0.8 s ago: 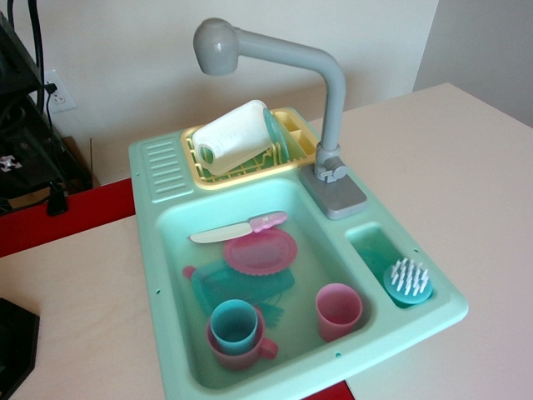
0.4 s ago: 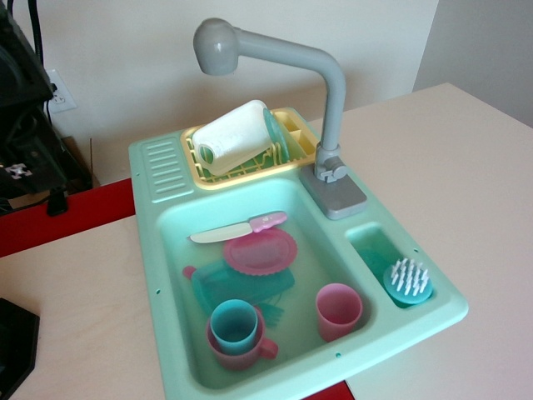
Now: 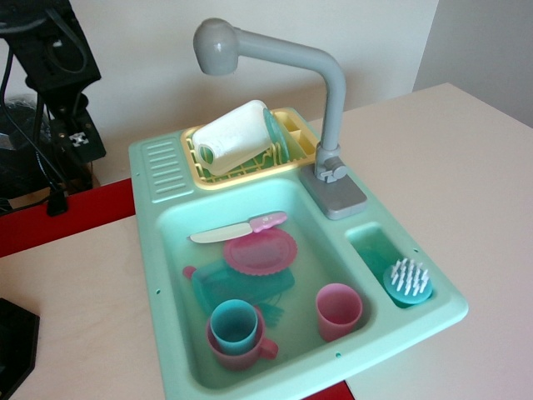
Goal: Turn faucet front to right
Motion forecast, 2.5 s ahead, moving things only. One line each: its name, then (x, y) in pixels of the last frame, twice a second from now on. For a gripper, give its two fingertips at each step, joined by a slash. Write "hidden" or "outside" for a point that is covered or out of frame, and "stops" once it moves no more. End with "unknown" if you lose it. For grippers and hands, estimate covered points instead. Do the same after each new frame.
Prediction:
gray toy faucet: (285, 68) (285, 68) (285, 69) (287, 71) (297, 84) (299, 91)
black robot gripper: (87, 162)/(102, 156) (132, 141)/(148, 136) (168, 133)/(185, 128) (191, 145)/(209, 140) (207, 176)/(226, 170) (203, 190)/(222, 184)

